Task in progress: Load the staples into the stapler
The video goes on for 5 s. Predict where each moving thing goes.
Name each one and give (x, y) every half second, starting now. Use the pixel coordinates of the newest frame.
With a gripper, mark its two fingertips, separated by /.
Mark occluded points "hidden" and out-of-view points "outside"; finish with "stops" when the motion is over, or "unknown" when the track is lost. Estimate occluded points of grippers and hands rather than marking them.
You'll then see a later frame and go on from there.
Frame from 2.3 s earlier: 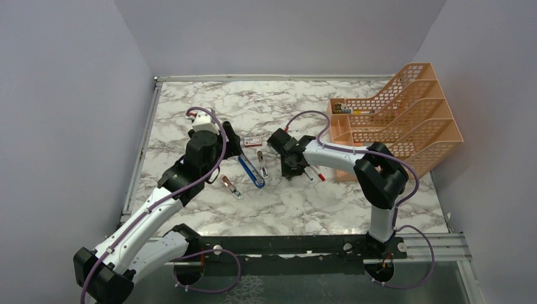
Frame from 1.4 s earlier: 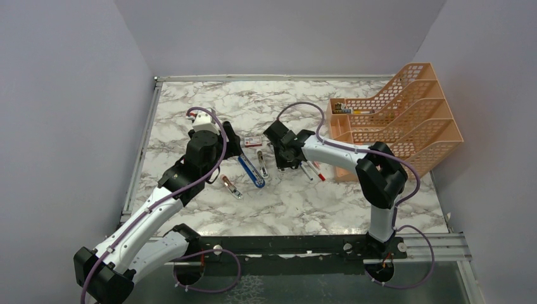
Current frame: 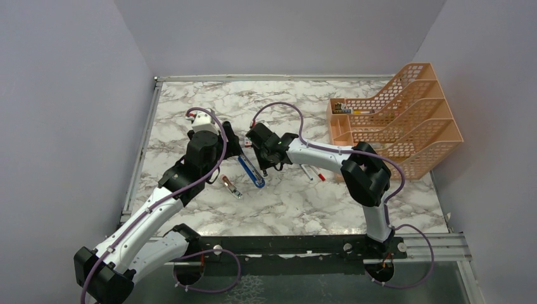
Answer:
robot's left gripper: (215, 140)/(237, 137) (215, 140)/(237, 137) (215, 140)/(236, 137) (215, 140)/(236, 136) (215, 140)/(236, 137) (215, 140)/(236, 136) (200, 144)/(222, 138) (183, 144)/(206, 136) (212, 174)/(220, 170) (220, 193)/(224, 190) (232, 196)/(236, 194)
robot's right gripper: (261, 165)/(264, 165) (261, 167)/(264, 166) (261, 167)/(264, 166) (262, 168)/(264, 167) (261, 169)/(266, 167) (253, 154)/(265, 151) (234, 164)/(246, 158) (210, 177)/(220, 170) (219, 181)/(227, 176) (223, 181)/(229, 178) (228, 173)/(233, 170)

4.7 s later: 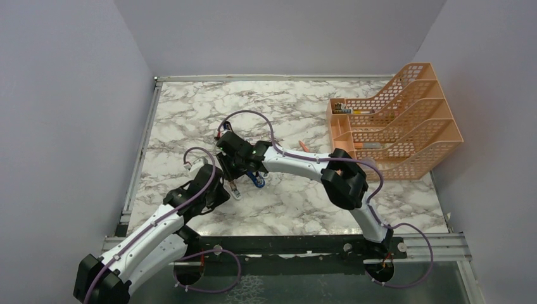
robot's left gripper: (225, 197)/(229, 194) (235, 193)/(235, 192) (230, 190)/(231, 189) (232, 189)/(232, 189) (232, 189)/(232, 189) (232, 189)/(232, 189) (223, 182)/(225, 181) (208, 173)/(211, 170) stops
robot's right gripper: (226, 178)/(231, 175) (228, 173)/(234, 170) (228, 173)/(234, 170) (229, 175)/(234, 172) (232, 182)/(237, 179) (235, 188)/(240, 186) (235, 190)/(242, 186) (232, 187)/(241, 182) (235, 187)/(239, 185) (236, 189)/(239, 187) (235, 176)/(243, 173)

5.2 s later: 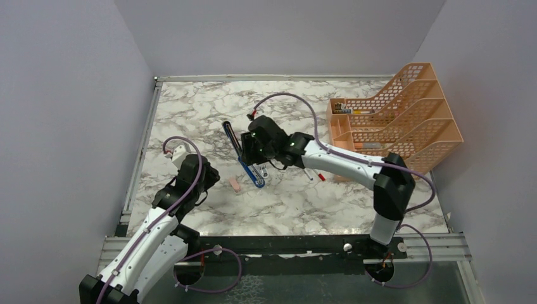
robot's left gripper: (208, 176)/(216, 170) (233, 168)/(243, 162) (229, 162)/(233, 158) (227, 163)/(231, 159) (233, 164)/(235, 161) (239, 166)/(241, 164) (242, 164)/(242, 163) (243, 162)/(243, 162) (243, 162)/(243, 161) (241, 159)/(241, 159) (237, 162)/(237, 161)
robot's right gripper: (243, 159)/(253, 156) (260, 140)/(275, 137) (237, 131)/(250, 125) (218, 125)/(232, 116) (222, 128)/(228, 124) (221, 127)/(227, 123) (223, 125)/(228, 122) (232, 136)/(238, 133) (239, 147)/(244, 143) (247, 166)/(253, 163) (244, 173)/(250, 170)

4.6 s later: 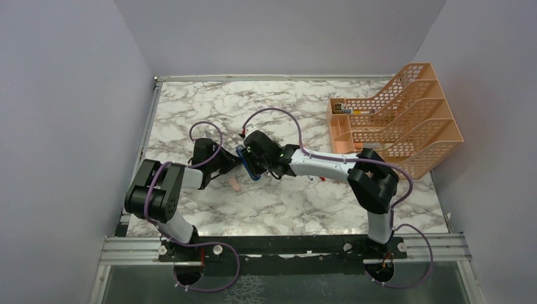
small white stapler: (263, 163) hidden hidden (263, 163) (263, 163) (263, 163) (269, 167) (277, 173) stops
robot's left gripper: (241, 159)/(241, 159) (235, 163)/(236, 162) (225, 165)/(226, 164) (220, 159)/(227, 153) (224, 158)/(238, 149) (231, 161)/(240, 156) (252, 169)/(259, 166) (267, 180)/(272, 178) (272, 183)/(275, 181) (276, 184)/(277, 184) (277, 183)/(277, 183)
robot's right gripper: (248, 169)/(254, 166) (243, 174)/(249, 171) (238, 172)/(249, 167) (245, 149)/(260, 144) (250, 151)/(262, 144) (252, 153)/(257, 150) (261, 155)/(266, 153) (272, 160)/(277, 158) (273, 161)/(278, 159) (273, 163)/(278, 161) (275, 170)/(280, 168)

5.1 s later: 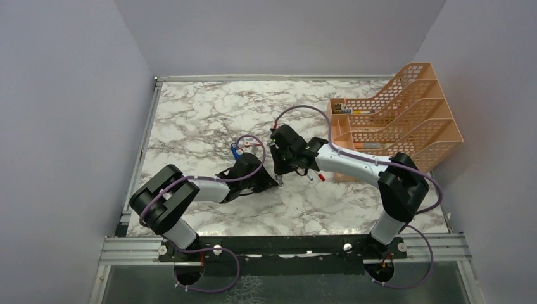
robot's right gripper: (276, 171)/(281, 169) (279, 180)/(284, 177) (277, 180)/(286, 177) (276, 182)/(285, 180) (278, 186)/(286, 183) (280, 186)/(284, 184) (276, 169)/(280, 168) (275, 168)/(281, 166) (280, 180)/(283, 179) stops

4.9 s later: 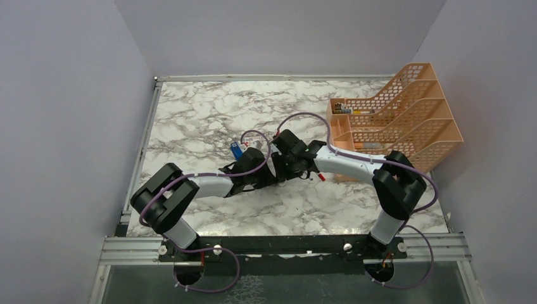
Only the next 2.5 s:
robot's left gripper: (276, 181)/(277, 180) (274, 182)/(276, 182) (271, 182)/(273, 182) (255, 169)/(267, 167) (198, 146)/(225, 141) (173, 149)/(202, 144)
robot's right gripper: (277, 181)/(285, 178) (280, 184)/(283, 183) (277, 179)/(285, 177) (285, 161)/(308, 157) (333, 140)/(360, 141) (353, 136)/(380, 138)

